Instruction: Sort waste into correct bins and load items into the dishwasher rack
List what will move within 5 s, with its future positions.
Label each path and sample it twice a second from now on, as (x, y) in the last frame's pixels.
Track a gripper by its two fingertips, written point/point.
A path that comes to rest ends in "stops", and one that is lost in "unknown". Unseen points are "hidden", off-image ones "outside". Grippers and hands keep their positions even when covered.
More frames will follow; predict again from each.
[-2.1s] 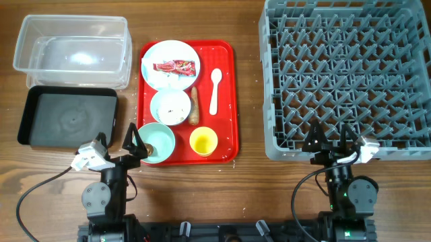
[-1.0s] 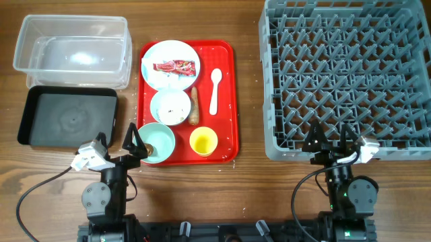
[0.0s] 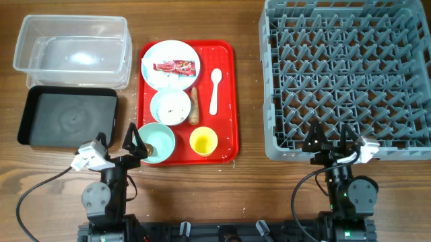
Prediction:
white crumpled napkin: (160, 74) (160, 74) (160, 74) (160, 74) (160, 74) (160, 74) (160, 74) (161, 74) (162, 75) (170, 67) (178, 59)
robot's left gripper: (103, 133)/(132, 124) (103, 133)/(132, 124) (103, 133)/(132, 124) (101, 128)/(131, 121) (99, 121)/(132, 116) (119, 73)/(155, 69) (158, 63)/(190, 61) (153, 36)/(181, 20) (155, 68)/(179, 50) (165, 73)/(172, 67) (166, 52)/(166, 52)
robot's right gripper: (315, 120)/(343, 125) (315, 120)/(343, 125) (316, 120)/(343, 124) (313, 119)/(344, 118) (317, 95)/(353, 94) (319, 53)/(361, 52) (321, 48)/(363, 48) (320, 55)/(360, 56) (310, 64)/(347, 66) (307, 66)/(342, 67) (307, 66)/(342, 67)

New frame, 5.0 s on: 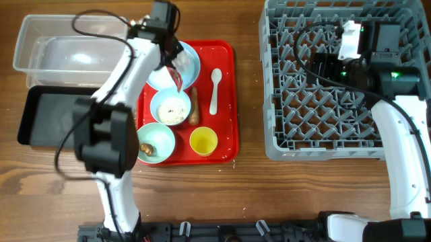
red wrapper: (174, 74) (142, 54) (88, 61) (99, 67) stops
white crumpled napkin: (178, 59) (147, 29) (93, 40) hidden (87, 50) stops
light blue bowl: (170, 106) (170, 106) (170, 106) (170, 106) (170, 106) (170, 106) (170, 106) (172, 103) (176, 99) (165, 96) (102, 104)
white rice: (172, 110) (172, 110) (172, 110) (172, 110) (172, 110) (172, 110) (172, 110) (174, 108) (177, 103) (165, 101) (100, 110)
robot's left gripper: (166, 52)/(166, 52) (119, 15)/(119, 15) (65, 44)/(80, 26) (62, 27)/(92, 6) (145, 55)/(180, 48) (167, 75)/(202, 72) (175, 79)/(207, 79) (187, 97)/(200, 95) (192, 103)/(192, 103) (195, 84)/(195, 84) (113, 90)/(113, 90)
robot's right gripper: (307, 66)/(342, 67) (307, 66)/(342, 67) (305, 66)/(341, 67) (305, 65)/(341, 67) (301, 64)/(336, 65) (301, 64)/(336, 65) (301, 65)/(335, 67) (301, 65)/(335, 66) (301, 65)/(335, 66) (301, 65)/(335, 66) (299, 62)/(333, 63)

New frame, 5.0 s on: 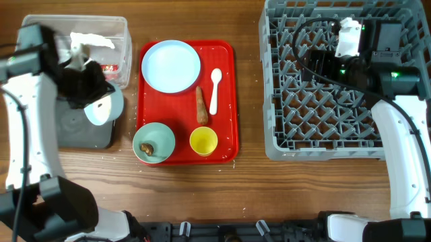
light blue bowl: (104, 104) (83, 106) (61, 99) (64, 96) (77, 90) (138, 100) (170, 104) (171, 105) (172, 106) (174, 107) (183, 111)
white rice: (101, 109) (83, 123) (80, 127) stops
mint green bowl: (154, 143) (154, 143) (154, 143) (154, 143) (154, 143) (154, 143) (154, 143) (155, 144) (155, 146) (155, 144) (146, 123)
robot's left gripper: (116, 89)/(116, 89) (78, 101)/(78, 101) (49, 93)/(49, 93) (38, 98)/(38, 98) (60, 86)/(60, 86) (172, 83)/(172, 83) (176, 109)/(189, 111) (172, 131)/(188, 129) (175, 148)/(184, 146) (176, 145)/(176, 145) (164, 114)/(164, 114)

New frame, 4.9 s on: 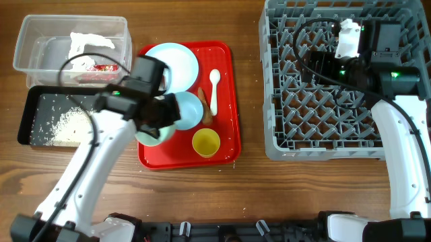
mint green bowl: (154, 125) (94, 112) (99, 103) (134, 130) (163, 141) stops
brown food scrap: hidden (93, 119) (92, 126) hidden (92, 128) (92, 128) (92, 128) (92, 128) hidden hidden hidden
yellow cup: (206, 143) (206, 143) (206, 143) (206, 143) (206, 143) (208, 141) (216, 135) (217, 127) (203, 86) (196, 69) (195, 69)
robot's left gripper: (173, 116)/(173, 116) (96, 99)/(96, 99) (73, 90)/(73, 90) (160, 120)/(160, 120) (173, 144)/(189, 142) (192, 133)/(203, 133) (202, 131)/(206, 131) (209, 132)/(209, 132) (192, 74)/(192, 74) stops
robot's right gripper: (299, 64)/(333, 66) (299, 62)/(333, 64) (299, 62)/(333, 65) (299, 61)/(333, 63) (299, 61)/(333, 63) (299, 61)/(333, 63) (299, 61)/(333, 63) (295, 60)/(327, 63) (226, 68)/(228, 55) (199, 82)/(198, 69) (195, 76)/(195, 60)

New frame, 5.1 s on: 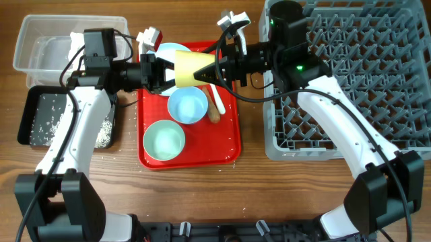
light blue bowl: (188, 105) (188, 105) (188, 105) (188, 105) (188, 105) (188, 105) (188, 105) (188, 105) (188, 103) (193, 91) (226, 73)
yellow cup: (195, 69) (209, 60) (267, 65) (302, 106) (289, 115) (286, 115) (286, 115) (286, 115) hidden hidden hidden
robot's left gripper: (191, 74)/(191, 74) (192, 74)/(191, 73) (179, 82)/(182, 79) (163, 91)/(168, 88) (163, 92)/(169, 89) (162, 94)/(168, 90) (169, 98)/(178, 94) (152, 98)/(163, 94) (113, 100)/(144, 87) (105, 100)/(136, 86) (104, 100)/(136, 86)
robot's right gripper: (195, 76)/(196, 61) (212, 65)/(212, 53) (257, 60)/(271, 61) (296, 101)/(319, 103) (277, 105)/(307, 107) (240, 69)/(269, 66) (208, 68)/(235, 63) (205, 78)/(221, 78) (203, 98)/(209, 97) (220, 63)/(220, 63) outside

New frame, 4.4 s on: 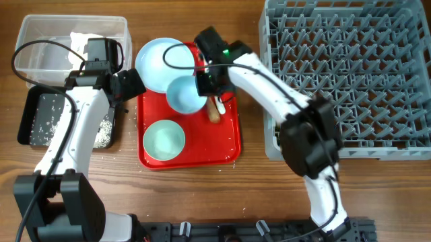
light blue bowl: (187, 94) (219, 77) (252, 59) (284, 42) (284, 42) (284, 42) (284, 42) (284, 42) (284, 41) (286, 36) (286, 35)
mint green bowl: (164, 140) (164, 140) (164, 140) (164, 140) (165, 139) (175, 126) (236, 59) (322, 47) (302, 60) (290, 65) (285, 69)
yellow cup: hidden hidden hidden (286, 115) (286, 115) hidden (286, 115) (286, 115) (285, 114) (280, 110) (279, 108)
robot's right gripper: (206, 91)/(206, 91) outside (303, 8)/(303, 7) (250, 26)/(275, 3) (173, 134)/(191, 130) (192, 129)/(192, 129) (272, 48)/(272, 48) (332, 53)/(332, 53) (317, 66)/(318, 65) (282, 87)/(301, 73) (256, 86)/(283, 70)

